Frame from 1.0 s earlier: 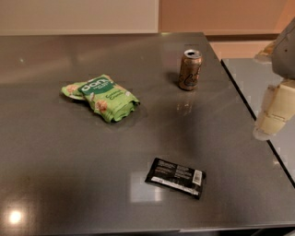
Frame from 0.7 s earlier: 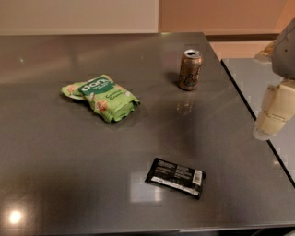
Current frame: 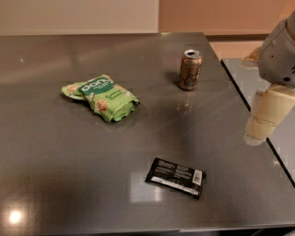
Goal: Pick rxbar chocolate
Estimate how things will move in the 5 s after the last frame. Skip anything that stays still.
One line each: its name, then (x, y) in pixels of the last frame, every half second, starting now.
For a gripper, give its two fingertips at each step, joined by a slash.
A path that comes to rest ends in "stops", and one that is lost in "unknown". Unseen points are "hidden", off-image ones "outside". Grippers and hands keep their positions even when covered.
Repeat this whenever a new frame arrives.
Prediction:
black chocolate RXBAR: (176, 178) (176, 178) (176, 178) (176, 178) (176, 178) (176, 178) (176, 178) (175, 176) (174, 175) (176, 165) (178, 146)
robot gripper: (242, 63)/(251, 142) (221, 81)/(237, 161) (201, 100)/(224, 180) (188, 114)/(214, 195) (178, 125)/(206, 207) (174, 127)/(201, 208) (170, 130)/(196, 209) (173, 145)/(190, 200) (176, 161)/(185, 191) (176, 151)/(183, 176) (179, 131)/(186, 157)

